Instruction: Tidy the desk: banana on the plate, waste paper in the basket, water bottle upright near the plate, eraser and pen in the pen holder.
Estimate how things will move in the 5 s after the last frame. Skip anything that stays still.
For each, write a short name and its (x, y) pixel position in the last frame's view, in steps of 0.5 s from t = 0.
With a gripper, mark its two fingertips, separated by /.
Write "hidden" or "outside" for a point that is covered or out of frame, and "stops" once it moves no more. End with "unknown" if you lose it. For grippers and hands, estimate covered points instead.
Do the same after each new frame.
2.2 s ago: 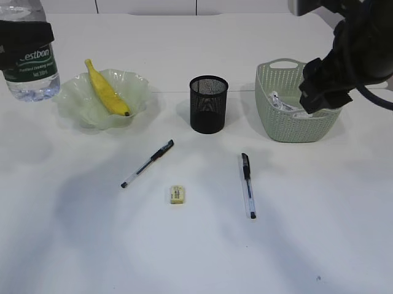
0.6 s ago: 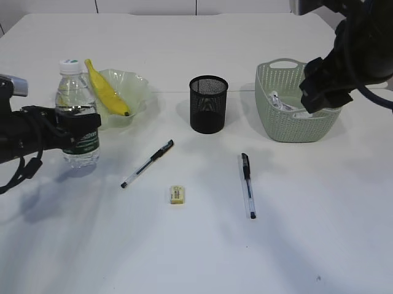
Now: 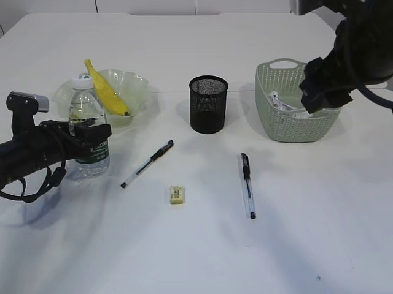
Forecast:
robot's left gripper: (91, 125)/(106, 128) (92, 124)/(107, 128) (91, 124)/(109, 129) (89, 121)/(110, 128) (85, 107)/(108, 114) (79, 86)/(103, 94) (58, 50)/(85, 57) outside/(14, 29) outside outside outside

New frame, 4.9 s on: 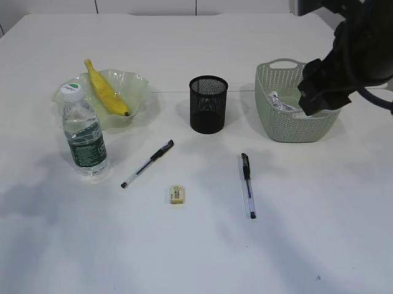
small yellow eraser: (177, 195) (177, 195) (177, 195) (177, 195) (177, 195) (177, 195) (177, 195) (177, 195) (177, 194) (179, 185) (185, 157)
robot's right gripper: (306, 108)/(337, 91) (271, 120)/(300, 111) (193, 146)/(221, 140) (160, 180)/(188, 177) (163, 203)/(189, 201) (167, 190)/(192, 189) (164, 186)/(188, 186) (161, 194)/(185, 194) (169, 194)/(182, 194) (175, 197)/(185, 196) (178, 157)/(188, 154)

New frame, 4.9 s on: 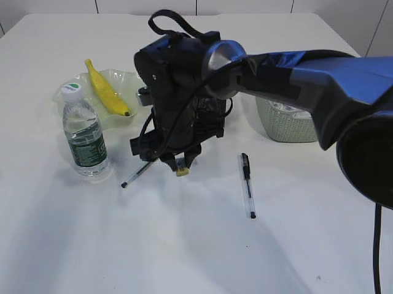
small yellow eraser: (181, 167) (198, 131) (218, 106) (230, 84) (217, 67) hidden hidden hidden hidden hidden hidden
robot's right gripper: (175, 167)/(185, 165) (190, 128)/(199, 124) (218, 102)/(228, 99) (222, 83)/(232, 81) (211, 63)/(220, 61) (204, 66)/(212, 63) (200, 62)/(209, 59) (206, 53)/(214, 51) (203, 55)/(211, 54) (202, 70)/(210, 68) (200, 74)/(212, 71)

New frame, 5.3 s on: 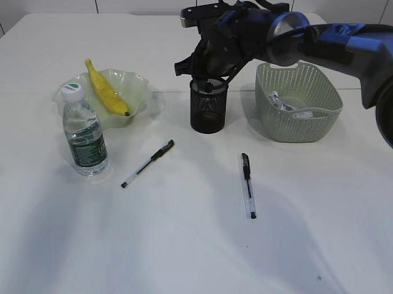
robot's right gripper: (199, 74)/(212, 71) (225, 81)/(239, 78) (222, 94)/(233, 91) (253, 156)/(266, 151) (248, 160)/(267, 157) (247, 172)/(265, 173) (234, 168)/(251, 168) (241, 171)/(258, 171) (244, 169)/(260, 169) (243, 172)/(259, 171) (240, 170)/(257, 170)

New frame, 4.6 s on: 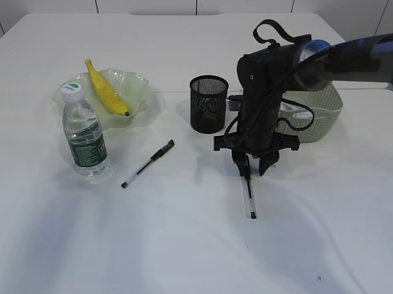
clear pen with black cap: (249, 186) (249, 186) (249, 186) (249, 186) (249, 186) (267, 183) (269, 174) (246, 123) (217, 79) (212, 54) (210, 46)
robot's right gripper: (242, 172)/(259, 172) (240, 170)/(257, 170) (240, 170)/(257, 170) (238, 173)/(254, 173) (245, 173)/(249, 173) (257, 168)/(260, 168) (262, 164)/(265, 164) (234, 103)/(237, 102) (216, 68)/(219, 67) (205, 44)/(208, 43) (209, 28)/(211, 28)

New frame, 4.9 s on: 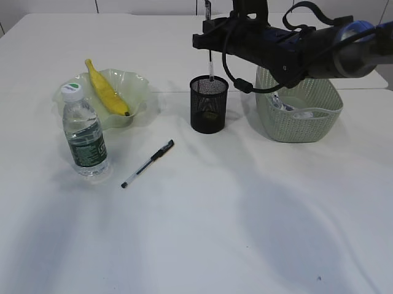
clear pen with black cap: (210, 40) (209, 63) (208, 83) (214, 96) stops
robot's left gripper: outside outside outside outside outside outside outside (58, 54)/(85, 58) (117, 82)/(139, 88) (129, 105)/(149, 112) (133, 121)/(151, 128)
robot's right gripper: (208, 28)/(210, 28) (207, 52)/(209, 51) (203, 61)/(211, 60) (203, 56)/(215, 55) (242, 54)/(256, 52) (275, 109)/(290, 104) (283, 112)/(299, 108) (297, 143)/(313, 139) (299, 143)/(315, 138) stops

